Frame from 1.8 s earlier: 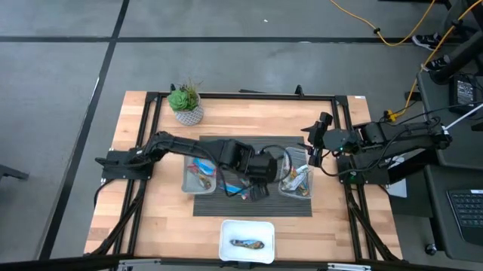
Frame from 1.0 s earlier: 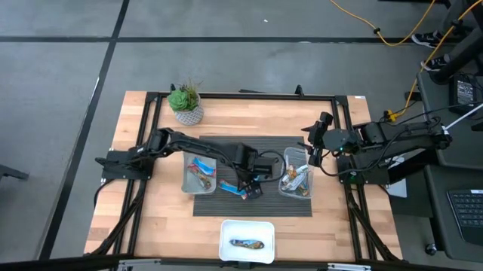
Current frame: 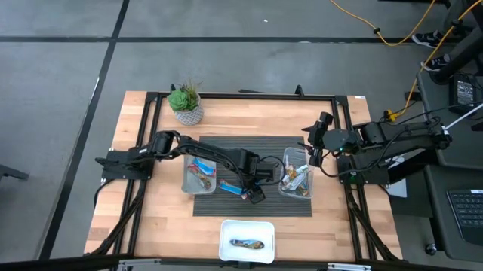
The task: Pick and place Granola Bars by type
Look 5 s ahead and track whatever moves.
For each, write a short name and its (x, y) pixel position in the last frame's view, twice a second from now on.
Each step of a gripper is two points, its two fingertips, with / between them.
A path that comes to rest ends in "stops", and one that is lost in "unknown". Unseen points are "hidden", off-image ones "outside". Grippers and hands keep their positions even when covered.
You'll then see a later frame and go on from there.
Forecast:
light blue granola bar: (259, 173) (259, 173) (260, 172) (262, 169) (263, 165) (260, 162) (260, 183) (261, 204) (264, 225) hidden hidden
robot's left gripper: (250, 185)/(255, 195) (252, 188)/(253, 191) (251, 192)/(252, 195) (260, 187)/(261, 189) (259, 176)/(260, 179) (252, 166)/(253, 169) (253, 193)/(253, 198) (254, 212)/(254, 216) (260, 233)/(259, 237) (255, 249)/(254, 252) (249, 251)/(249, 255)

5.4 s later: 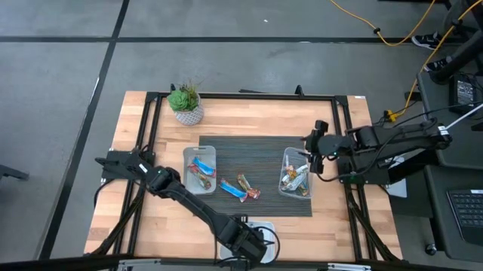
blue granola bar with pink ends: (233, 190) (233, 190) (233, 190) hidden (233, 190) (233, 190) (233, 190) (233, 190) (234, 191) (238, 190) (244, 176)
robot's left gripper: (244, 243)/(244, 247) (243, 236)/(244, 247) (239, 218)/(240, 232) (241, 189)/(241, 203) (234, 177)/(232, 189) (235, 179)/(232, 190) (237, 190)/(235, 200) (238, 189)/(236, 199) (236, 197)/(236, 199) (244, 195)/(244, 196) (252, 183)/(251, 184)
robot's right gripper: (299, 153)/(301, 141) (300, 154)/(301, 141) (297, 153)/(298, 141) (289, 151)/(291, 138) (288, 145)/(290, 132) (299, 140)/(301, 126) stops

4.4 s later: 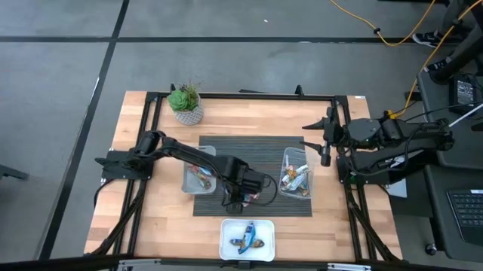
blue granola bar with pink ends: (237, 193) (243, 179) (245, 165) (232, 149) (220, 133) (193, 116) (186, 115) (186, 123) (189, 133) (194, 146) (198, 156)
robot's left gripper: (240, 197)/(240, 198) (251, 187)/(251, 188) (250, 165)/(250, 167) (246, 156)/(246, 158) (227, 135)/(227, 137) (196, 114)/(196, 116) (192, 117)/(192, 119) (190, 124)/(191, 125) (192, 135)/(192, 136) (195, 148)/(196, 149) (201, 159)/(201, 160)

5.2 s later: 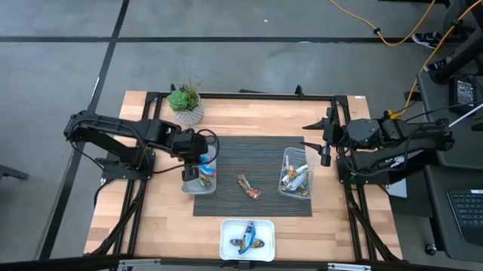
blue granola bar with pink ends: (199, 158) (200, 165) (201, 173) (203, 180) (202, 181) (201, 182) (198, 183) stops
robot's left gripper: (202, 160)/(202, 162) (202, 166)/(202, 167) (201, 175)/(201, 176) (201, 179)/(200, 181) (207, 178)/(206, 180) (207, 176)/(206, 180) (208, 175)/(206, 183) (211, 172)/(209, 181) (224, 166)/(222, 174) (228, 141)/(227, 150) (226, 136)/(226, 145)

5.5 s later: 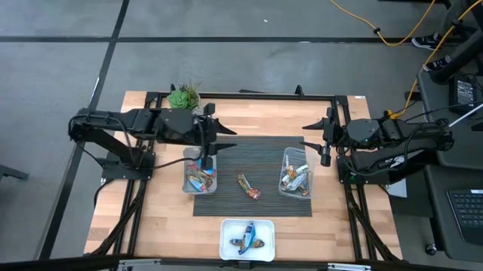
robot's left gripper: (237, 135)/(237, 145) (255, 138)/(254, 147) (256, 139)/(256, 148) (260, 155)/(259, 163) (259, 157)/(258, 165) (259, 173)/(257, 180) (250, 181)/(247, 189) (250, 178)/(246, 188) (250, 181)/(246, 191) (247, 185)/(244, 194) (246, 188)/(246, 190)

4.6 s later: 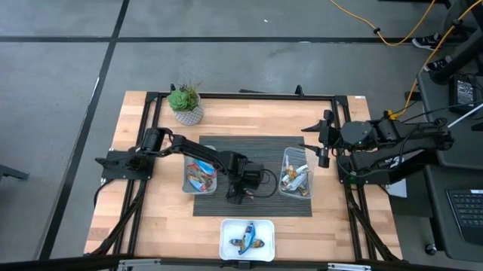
brown granola bar with red end: (246, 187) (245, 180) (246, 159) (241, 151) (225, 140) (209, 129) (207, 131) (212, 144) (207, 151) (200, 156) (198, 162)
robot's left gripper: (246, 186)/(244, 194) (248, 187)/(247, 187) (248, 163)/(248, 164) (243, 153)/(243, 154) (220, 128)/(220, 129) (208, 124)/(208, 125) (210, 130)/(210, 130) (218, 146)/(219, 146) (211, 154)/(211, 155) (205, 158)/(205, 159) (206, 164)/(206, 165)

